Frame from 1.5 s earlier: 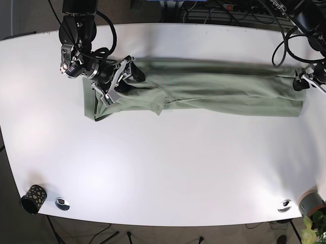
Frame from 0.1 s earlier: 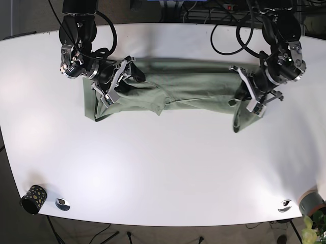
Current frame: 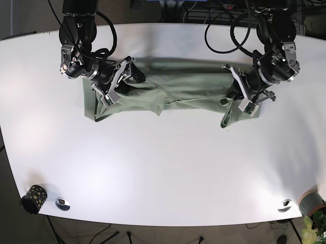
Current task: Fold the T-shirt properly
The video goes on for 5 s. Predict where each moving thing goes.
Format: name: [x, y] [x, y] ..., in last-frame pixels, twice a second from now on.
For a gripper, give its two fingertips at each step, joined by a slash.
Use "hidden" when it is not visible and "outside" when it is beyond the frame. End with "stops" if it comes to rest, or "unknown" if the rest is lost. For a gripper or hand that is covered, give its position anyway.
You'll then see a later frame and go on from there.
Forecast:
green collared T-shirt: [170, 88] [168, 89] [165, 89] [164, 89] [163, 89] [166, 89] [168, 89] [163, 93] [146, 100] [136, 105] [141, 106]
robot's left gripper: [234, 100]/[233, 99] [204, 94]/[202, 93] [181, 95]/[168, 82] [224, 119]/[211, 112] [238, 102]/[238, 102] [241, 92]/[241, 92] [247, 96]/[247, 96] [238, 91]/[238, 91] [185, 89]/[184, 89] [168, 93]/[168, 93] [168, 93]/[168, 93]
robot's right gripper: [140, 82]/[126, 90] [140, 83]/[126, 90] [139, 88]/[124, 96] [95, 112]/[81, 116] [72, 103]/[63, 99] [103, 99]/[94, 96] [116, 96]/[108, 96] [104, 106]/[103, 106] [102, 117]/[101, 118] [129, 111]/[128, 112] [153, 116]/[152, 117]

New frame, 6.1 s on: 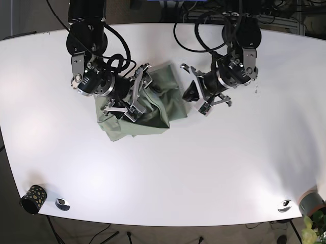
green collared T-shirt: [140, 103] [140, 103] [138, 106] [137, 106] [138, 107] [138, 107] [140, 105] [145, 106] [151, 107] [153, 107] [158, 110]
robot's left gripper: [186, 101]/[186, 101] [193, 95]/[193, 95] [176, 96]/[176, 96] [173, 96]/[173, 96] [173, 96]/[173, 96] [192, 100]/[192, 100] [175, 119]/[175, 119] [163, 103]/[163, 103] [184, 114]/[184, 114] [180, 114]/[180, 114] [175, 109]/[175, 109]
robot's right gripper: [156, 95]/[139, 111] [160, 90]/[150, 99] [154, 100]/[153, 101] [164, 96]/[164, 97] [168, 87]/[167, 88] [176, 91]/[161, 107] [123, 138]/[117, 141] [119, 134]/[116, 135] [111, 140]/[107, 141] [124, 114]/[120, 116] [124, 102]/[121, 103]

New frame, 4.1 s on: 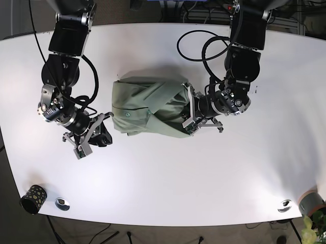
green collared T-shirt: [152, 107] [154, 107] [160, 112] [168, 116] [172, 116] [173, 116] [182, 118] [199, 117] [199, 117] [204, 113] [266, 121]
robot's left gripper: [183, 117]/[183, 117] [176, 112]/[176, 112] [179, 112]/[179, 112] [191, 133]/[191, 133] [182, 91]/[182, 91] [197, 105]/[197, 105] [213, 133]/[213, 133] [226, 141]/[214, 132] [227, 138]/[211, 126] [226, 119]/[215, 106] [287, 117]/[272, 112]
robot's right gripper: [108, 140]/[104, 141] [125, 110]/[121, 112] [122, 100]/[118, 102] [116, 120]/[112, 122] [132, 152]/[128, 153] [137, 132]/[133, 134] [153, 101]/[149, 103] [176, 97]/[172, 100] [157, 104]/[153, 106] [156, 108]/[152, 111] [155, 111]/[151, 114]

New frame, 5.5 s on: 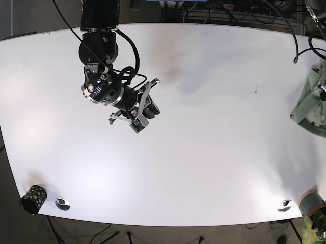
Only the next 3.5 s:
robot's left gripper: outside/[321, 96] outside [320, 135]/[304, 132] [269, 112]/[252, 110] [252, 63]/[233, 60] outside outside outside
robot's right gripper: [155, 113]/[151, 116] [151, 116]/[147, 119] [126, 128]/[121, 131] [100, 105]/[95, 106] [91, 64]/[87, 65] [90, 12]/[86, 13] outside outside

